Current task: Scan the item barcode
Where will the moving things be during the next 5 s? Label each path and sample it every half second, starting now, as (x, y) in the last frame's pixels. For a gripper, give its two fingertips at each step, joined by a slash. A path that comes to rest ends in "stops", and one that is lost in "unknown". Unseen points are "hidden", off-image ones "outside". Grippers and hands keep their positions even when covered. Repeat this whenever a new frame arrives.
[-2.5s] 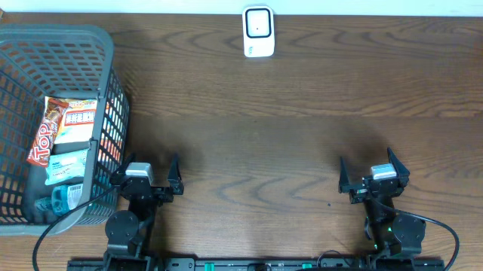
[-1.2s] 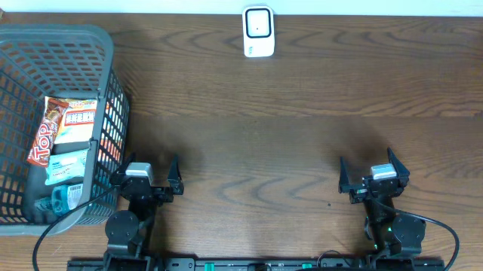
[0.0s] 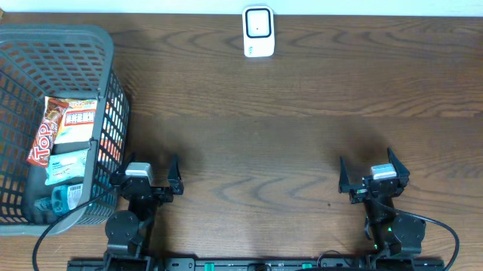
robot's left gripper: (135, 153)/(175, 155) (142, 152)/(181, 157) (144, 145)/(186, 159) (139, 124)/(183, 142) (123, 71)/(173, 81) (112, 68)/(166, 75) outside/(41, 45) (7, 159)/(26, 115) (58, 193)/(71, 155) (73, 210)/(80, 174) (82, 211)/(86, 179)

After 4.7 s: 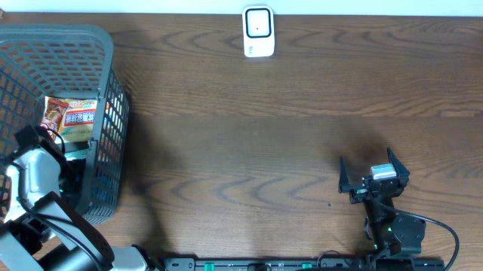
teal mouthwash bottle: hidden hidden hidden (54, 171) (24, 132) (104, 92) (225, 111) (259, 139) stops
robot's left gripper: (80, 213)/(86, 178) (82, 207)/(85, 182) (81, 207)/(85, 183) (47, 181)/(50, 153) (20, 136)/(17, 108) (116, 95)/(120, 72) (225, 120)/(243, 104) (249, 144)/(270, 137) (245, 134)/(277, 128) (126, 53)/(173, 33) (23, 176)/(31, 128)

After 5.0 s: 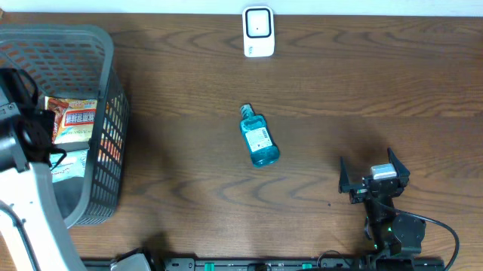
light teal wipes pack: (69, 166) (69, 166) hidden hidden (65, 163) (20, 109) (157, 79) (260, 100) (287, 125) (291, 132) (291, 132)
robot's left gripper: (23, 176)/(31, 128) (57, 192)/(61, 153) (63, 195)/(70, 158) (66, 189)/(72, 156) (67, 166)/(68, 163) (9, 104)/(11, 101) (172, 86)/(174, 89) (273, 93)/(275, 93) (283, 128)/(289, 126) (259, 92)/(287, 89) (87, 78)/(122, 53)

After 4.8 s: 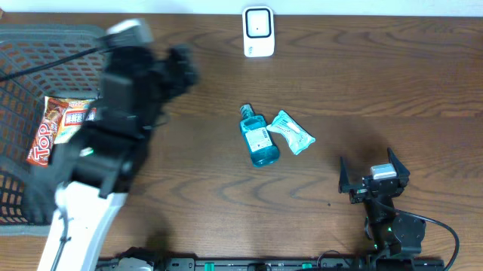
small orange packet: hidden (95, 152) (95, 152) (95, 152) (95, 152) (88, 151) (64, 134) (80, 91) (219, 120) (286, 141) (284, 149)
robot's left gripper: (151, 61)/(186, 46) (32, 131)/(58, 91) (59, 148)/(74, 117) (86, 158)/(103, 127) (97, 150)/(103, 140) (97, 157)/(98, 156) (49, 128)/(50, 126) (82, 96)/(84, 94) (241, 100)/(243, 100) (293, 140)/(295, 140) (282, 149)/(283, 148)

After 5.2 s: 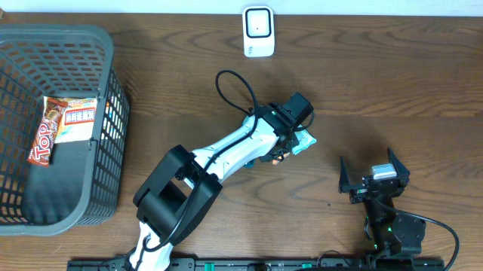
yellow snack bag: (86, 122) (86, 122) (86, 122) (86, 122) (86, 122) (85, 121) (79, 119) (60, 116) (70, 93) (160, 93) (206, 115)
robot's left gripper: (276, 149)/(281, 147) (267, 150)/(295, 140) (163, 61)/(205, 38) (28, 137)/(42, 90) (62, 143)/(72, 107) (83, 141)/(95, 110) (94, 126)/(95, 123) (73, 132)/(73, 129) (46, 94)/(47, 91) (194, 103)/(196, 103) (196, 115)/(199, 114)

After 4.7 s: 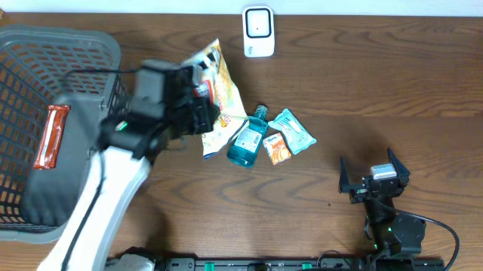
teal mouthwash bottle: (248, 138) (248, 138) (260, 140) (266, 142) stops
small orange packet: (277, 149) (277, 149) (286, 149) (291, 149) stops
yellow snack bag: (211, 102) (202, 123) (220, 129) (231, 132) stops
robot's left gripper: (213, 109)/(216, 109) (196, 124)/(199, 123) (224, 135)/(227, 135) (213, 145)/(245, 149) (196, 65)/(237, 73) (75, 68)/(124, 52) (15, 136)/(40, 93) (38, 145)/(67, 116) (50, 141)/(77, 129) (46, 140)/(73, 127) (43, 132)/(69, 117)

